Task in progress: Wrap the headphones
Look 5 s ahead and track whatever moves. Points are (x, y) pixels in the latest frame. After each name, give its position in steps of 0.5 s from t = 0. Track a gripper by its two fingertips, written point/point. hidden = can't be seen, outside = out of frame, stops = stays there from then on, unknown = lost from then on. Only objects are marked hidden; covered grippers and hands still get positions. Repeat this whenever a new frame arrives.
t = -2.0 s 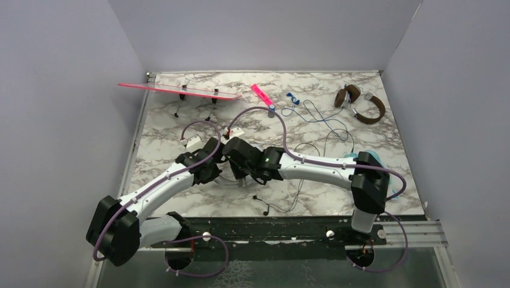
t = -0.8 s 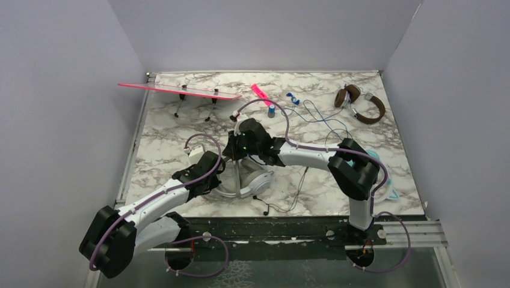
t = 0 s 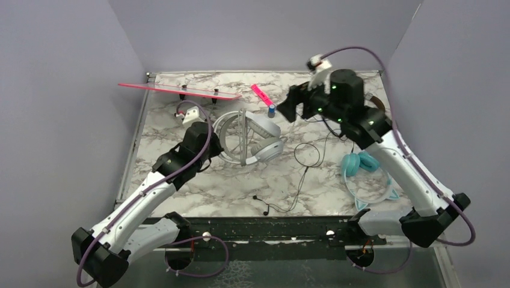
white headphones: (248, 138) (250, 101) (254, 91) (259, 90) (262, 90) (264, 89) (262, 86) (252, 78) (250, 89) (240, 115) (230, 141)
robot's left gripper: (220, 142)/(220, 142) (220, 100)/(220, 100) (222, 89)/(222, 89) (231, 86)/(231, 86) (233, 85)/(233, 85) (236, 85)/(236, 85) (233, 80)/(233, 80) (219, 80)/(219, 80) (216, 90)/(216, 90) (203, 129)/(203, 129) (206, 159)/(206, 159)
robot's right gripper: (277, 107)/(296, 98) (299, 106)/(314, 104) (278, 119)/(278, 108) (273, 109)/(268, 95) (269, 116)/(261, 101) (262, 117)/(255, 108) (254, 115)/(254, 115) (249, 128)/(249, 128) (248, 129)/(248, 129) (236, 140)/(236, 140) (235, 150)/(235, 150)

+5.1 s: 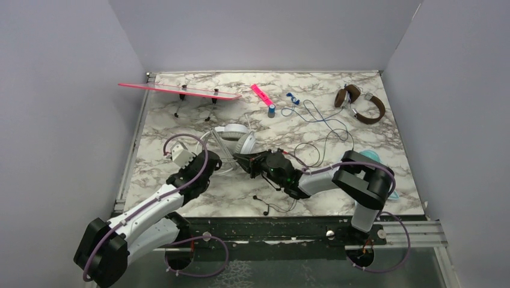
white headphones: (228, 146) (227, 152) (227, 156) stops
robot's left gripper: (207, 165)/(207, 165) (210, 178)/(210, 178) (216, 193)/(228, 181) (218, 169)/(237, 163) (217, 151)/(231, 152) (217, 167)/(230, 164) (220, 166)/(229, 163) (219, 163)/(226, 161) (218, 163)/(226, 161) (215, 161)/(222, 159) (214, 161)/(221, 159)
robot's right gripper: (235, 154)/(235, 154) (233, 160)/(233, 160) (237, 153)/(237, 154) (236, 153)/(237, 154) (235, 153)/(235, 153) (234, 154)/(234, 154) (232, 155)/(233, 155) (228, 158)/(232, 162) (235, 162)/(245, 159) (232, 158)/(234, 147) (231, 151)/(231, 148)

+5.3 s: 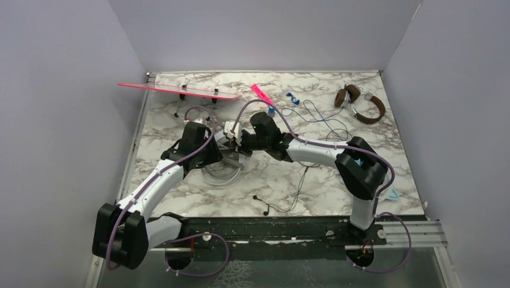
robot's left gripper: (214, 159)/(222, 156) (198, 154)/(212, 149) (195, 165)/(202, 160) (197, 168)/(202, 164) (197, 168)/(202, 165) (197, 167)/(201, 164) (191, 160)/(201, 153) (174, 141)/(195, 129) (213, 122)/(233, 123) (226, 125)/(245, 131) (227, 124)/(246, 131)
robot's right gripper: (228, 150)/(228, 149) (227, 152)/(227, 152) (227, 152)/(227, 152) (227, 157)/(227, 157) (227, 160)/(226, 156) (230, 160)/(229, 151) (226, 154)/(229, 139) (294, 120)/(311, 114) (349, 138)/(367, 150) (337, 160)/(352, 172) (334, 157)/(354, 170)

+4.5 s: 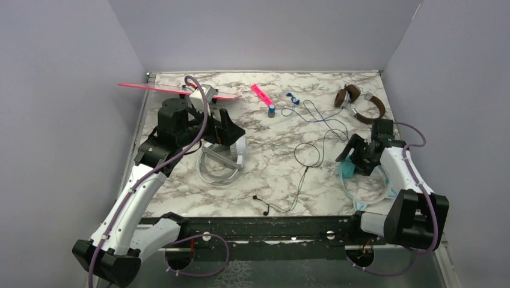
teal cat-ear headphones: (366, 180) (364, 180) (359, 182) (349, 176) (332, 156) (318, 139) (318, 136) (312, 129) (280, 98) (249, 67) (252, 51)
thin black headphone cable: (304, 169) (304, 169) (304, 169) (304, 169) (303, 168) (303, 167) (303, 166) (302, 164) (301, 157) (299, 149) (298, 143)
robot's left gripper: (226, 125)/(245, 131) (227, 124)/(246, 131) (227, 123)/(245, 130) (229, 123)/(247, 129) (288, 153)/(307, 162) (289, 152)/(308, 160) (296, 143)/(312, 150) (304, 138)/(309, 140) (275, 113)/(280, 113) (228, 58)/(231, 55) (233, 29)/(232, 25)
robot's right gripper: (337, 160)/(352, 171) (335, 157)/(354, 170) (330, 179)/(343, 187) (327, 167)/(328, 168) (315, 124)/(316, 125) (314, 116)/(315, 117) (315, 112)/(315, 113) (315, 106)/(315, 116) (325, 102)/(346, 101) (334, 100)/(354, 101) (317, 118)/(326, 107)

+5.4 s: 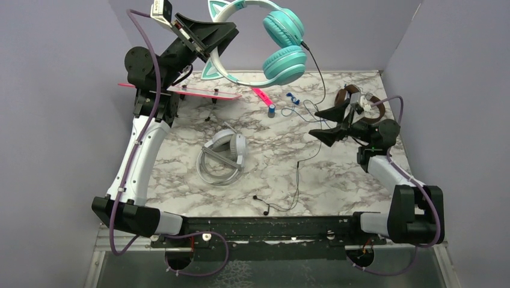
teal cat-ear headphones: (257, 42) (256, 42) (255, 42) (255, 41) (257, 39) (257, 41) (285, 87) (295, 130) (299, 163) (302, 162) (298, 155)
thin black headphone cable: (300, 141) (300, 141) (300, 142) (300, 142) (300, 141) (300, 143) (300, 153) (297, 153) (295, 149) (294, 145) (292, 139)
robot's left gripper: (234, 26)/(232, 22) (234, 25)/(231, 21) (234, 24)/(231, 20) (236, 23)/(234, 19) (237, 20)/(235, 16) (239, 21)/(237, 17) (282, 59)/(280, 59) (302, 118)/(301, 119) (306, 138)/(305, 140) (308, 143)/(310, 146) (291, 141)/(295, 144)
robot's right gripper: (310, 130)/(315, 113) (309, 132)/(312, 115) (309, 137)/(311, 127) (314, 146)/(319, 130) (316, 151)/(323, 136) (319, 141)/(319, 141) (315, 110)/(315, 110) (300, 91)/(300, 91) (296, 88)/(296, 87) (292, 82)/(292, 82) (293, 69)/(293, 69)

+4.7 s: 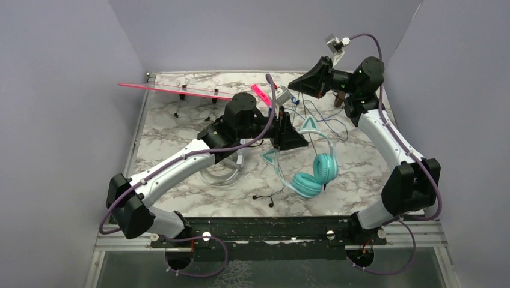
teal cat-ear headphones: (303, 161) (294, 150) (292, 149) (277, 161) (274, 159) (268, 130) (273, 104) (278, 78) (305, 73) (313, 54) (293, 30)
thin black headphone cable: (294, 145) (290, 135) (288, 133) (290, 134) (291, 130) (292, 148) (289, 143) (294, 131) (299, 122) (299, 110) (290, 107)
robot's left gripper: (305, 139)/(308, 142) (284, 140)/(288, 143) (277, 135)/(282, 137) (272, 147)/(276, 152) (270, 142)/(275, 145) (256, 112)/(260, 115) (250, 85)/(254, 88) (245, 54)/(246, 55) (282, 50)/(280, 49) (285, 42)/(284, 42) (261, 20)/(262, 21)
robot's right gripper: (289, 84)/(289, 84) (295, 65)/(296, 65) (289, 69)/(289, 69) (305, 70)/(305, 70) (305, 65)/(305, 65) (312, 114)/(312, 114) (296, 115)/(296, 115) (295, 106)/(295, 106) (293, 85)/(293, 85) (272, 84)/(272, 84) (261, 105)/(261, 105)

